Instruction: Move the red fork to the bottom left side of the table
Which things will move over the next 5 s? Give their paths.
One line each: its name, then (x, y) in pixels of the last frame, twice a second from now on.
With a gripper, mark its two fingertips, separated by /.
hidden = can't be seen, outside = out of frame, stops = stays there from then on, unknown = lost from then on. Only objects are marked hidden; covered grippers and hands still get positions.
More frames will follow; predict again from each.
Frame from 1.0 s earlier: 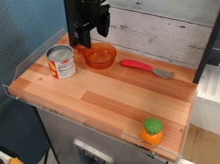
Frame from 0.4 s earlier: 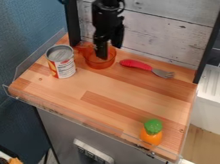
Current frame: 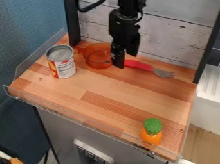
red-handled fork: (147, 68) (147, 68) (147, 69) (145, 71) (144, 65) (137, 60) (103, 58) (77, 72) (70, 89) (67, 96) (67, 100)
labeled tin can: (61, 62) (61, 62) (61, 62) (61, 62) (61, 62) (61, 62) (61, 62) (61, 63) (61, 65) hidden (47, 70)
black robot gripper: (120, 68)/(133, 56) (131, 71)/(142, 59) (136, 77)/(146, 65) (138, 73)/(144, 67) (137, 68)/(144, 61) (129, 63)/(137, 56) (93, 59)/(102, 52) (68, 75)/(77, 67) (61, 89)/(70, 82) (57, 96)/(67, 89) (56, 102)/(67, 93)

